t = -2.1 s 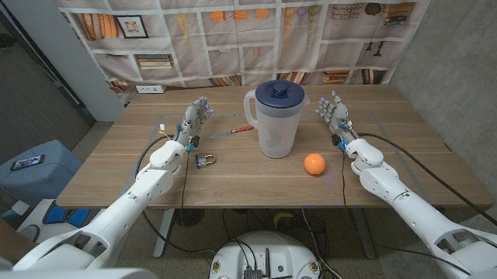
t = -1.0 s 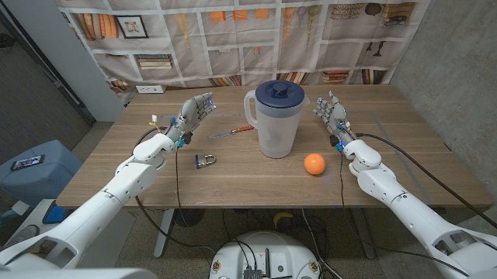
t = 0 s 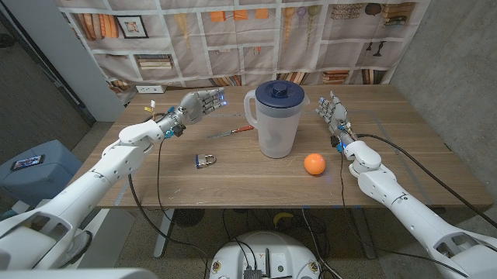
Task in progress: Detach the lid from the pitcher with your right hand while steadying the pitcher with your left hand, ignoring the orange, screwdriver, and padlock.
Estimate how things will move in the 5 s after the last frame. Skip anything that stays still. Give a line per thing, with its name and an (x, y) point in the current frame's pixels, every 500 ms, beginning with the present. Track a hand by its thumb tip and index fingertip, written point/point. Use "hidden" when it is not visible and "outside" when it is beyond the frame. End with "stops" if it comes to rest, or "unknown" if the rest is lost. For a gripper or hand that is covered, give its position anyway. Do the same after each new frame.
left hand: (217, 92)/(224, 88) (223, 95)/(232, 91) (230, 97)/(240, 94) (236, 101)/(246, 95) (241, 106)/(249, 95) (243, 109)/(249, 95) (244, 110)/(249, 96) (245, 111)/(250, 98) stops
right hand: (332, 92)/(321, 99) (332, 93)/(322, 100) (333, 94)/(323, 101) (335, 95)/(325, 102) (337, 97)/(326, 103) (338, 97)/(327, 104) (339, 98)/(329, 104) (340, 99)/(330, 104) stops

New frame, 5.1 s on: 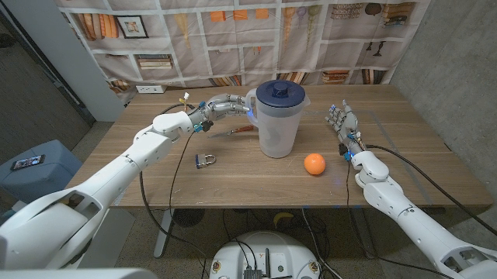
right hand: (344, 101)/(332, 106) (344, 97)/(332, 103) (343, 92)/(332, 98) (340, 86)/(331, 92) (334, 91)/(329, 84) (325, 88)/(326, 77) (315, 82)/(320, 70) (309, 81)/(314, 67) (304, 82)/(307, 66) (299, 83)/(300, 66) (295, 86)/(293, 68)

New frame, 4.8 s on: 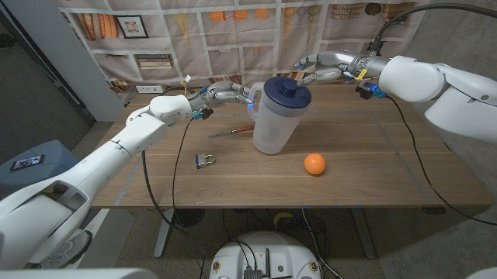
right hand: (297, 84)/(296, 67) (294, 88)/(290, 71) (293, 89)/(287, 74) (294, 90)/(287, 76) (295, 92)/(288, 78) (295, 92)/(288, 79) stops

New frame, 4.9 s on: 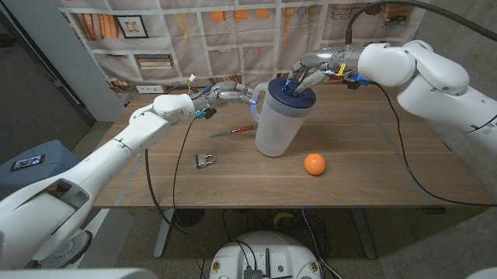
dark blue pitcher lid: (292, 95) (292, 95) (292, 95) (292, 95) (293, 96) (294, 96) (294, 94) (294, 93) (294, 90) (293, 88) (292, 84)
right hand: (294, 93)/(287, 81) (294, 94)/(287, 82) (294, 93)/(287, 82) (295, 93)/(288, 82) (296, 93)/(289, 83) (296, 93)/(290, 83) (295, 90)/(290, 81) (295, 88)/(289, 80) (295, 85)/(289, 78) (295, 83)/(290, 75) (294, 78)/(289, 71)

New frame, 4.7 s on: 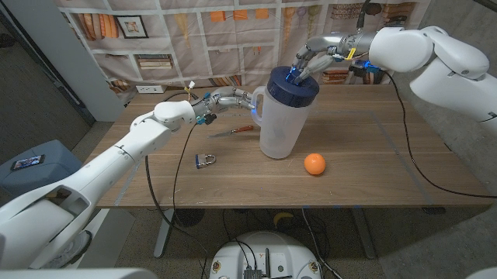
dark blue pitcher lid: (293, 87) (291, 82) (290, 77) (290, 72) (296, 69) (301, 67) (307, 65) (311, 67) (315, 72) (318, 78) (321, 84)
left hand: (255, 107)/(256, 98) (253, 108)/(255, 99) (251, 110)/(253, 100) (250, 111)/(251, 101) (249, 110)/(251, 101) (249, 110)/(250, 101) (249, 109)/(249, 100) (248, 106)/(249, 98) (243, 102)/(246, 94) (237, 97)/(241, 90) (230, 92)/(235, 86)
right hand: (295, 81)/(290, 74) (294, 76)/(288, 69) (293, 71)/(287, 64) (293, 67)/(287, 60) (298, 64)/(293, 57) (303, 61)/(299, 54) (308, 59)/(305, 51) (312, 61)/(311, 53) (316, 65)/(316, 58) (319, 71)/(318, 64) (322, 78)/(321, 71)

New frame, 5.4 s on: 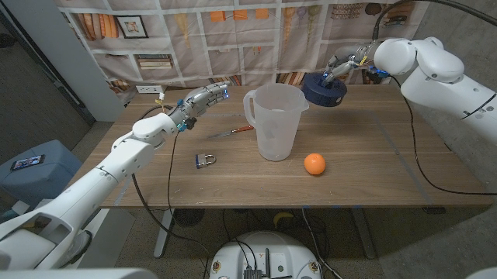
dark blue pitcher lid: (324, 89) (326, 95) (327, 102) (328, 108) (328, 115) (328, 119) (328, 121) stops
left hand: (224, 88)/(230, 82) (217, 85)/(223, 79) (214, 86)/(218, 80) (210, 86)/(213, 81) (206, 87)/(209, 81) (202, 88)/(205, 83) (200, 89)/(203, 85) (198, 91)/(202, 87) stops
right hand: (324, 83)/(324, 77) (326, 89)/(326, 82) (327, 95)/(327, 89) (327, 102)/(328, 95) (327, 109)/(328, 102) (328, 115)/(329, 108) (327, 116)/(329, 110) (327, 118)/(328, 111) (326, 119)/(328, 113) (322, 117)/(325, 110) (318, 115)/(323, 106)

